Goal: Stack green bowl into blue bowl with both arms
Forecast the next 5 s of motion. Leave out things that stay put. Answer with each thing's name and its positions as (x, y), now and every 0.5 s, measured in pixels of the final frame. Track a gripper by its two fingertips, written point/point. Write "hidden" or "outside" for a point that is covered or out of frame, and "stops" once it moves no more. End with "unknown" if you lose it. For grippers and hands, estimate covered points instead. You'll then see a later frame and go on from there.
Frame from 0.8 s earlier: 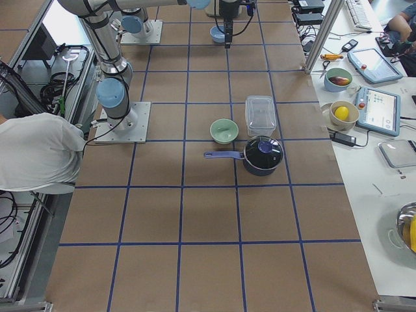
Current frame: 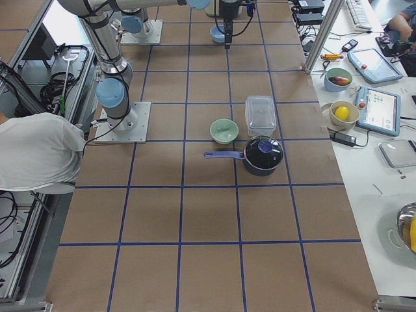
green bowl: (224, 131) (224, 131) (224, 131) (224, 131) (224, 131) (224, 131) (224, 131) (224, 131) (225, 123) (226, 112) (228, 90)
blue bowl: (220, 34) (220, 34) (221, 36) (221, 39) (222, 42) (225, 54) (228, 63) (230, 66) stops
left gripper: (228, 49)/(228, 45) (228, 50)/(228, 47) (229, 56)/(229, 53) (230, 63)/(230, 59) (231, 72)/(231, 68) (227, 114)/(227, 109) (225, 141)/(225, 136) (226, 146)/(226, 140) (227, 139)/(227, 134) (228, 127)/(228, 124) (228, 100)/(228, 98)
right gripper: outside (219, 34)/(219, 31) (220, 38)/(220, 35) (221, 43)/(221, 40) (222, 48)/(222, 46) (227, 60)/(227, 58) (233, 63)/(233, 60) (241, 49)/(241, 46) outside outside outside

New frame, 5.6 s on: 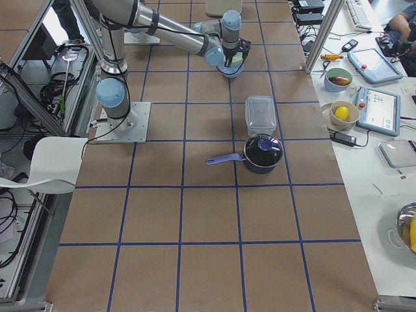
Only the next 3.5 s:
left gripper: (229, 67)/(229, 64) (231, 69)/(231, 66) (232, 71)/(232, 67) (233, 69)/(233, 65) (232, 63)/(232, 59) (231, 56)/(231, 52) stops

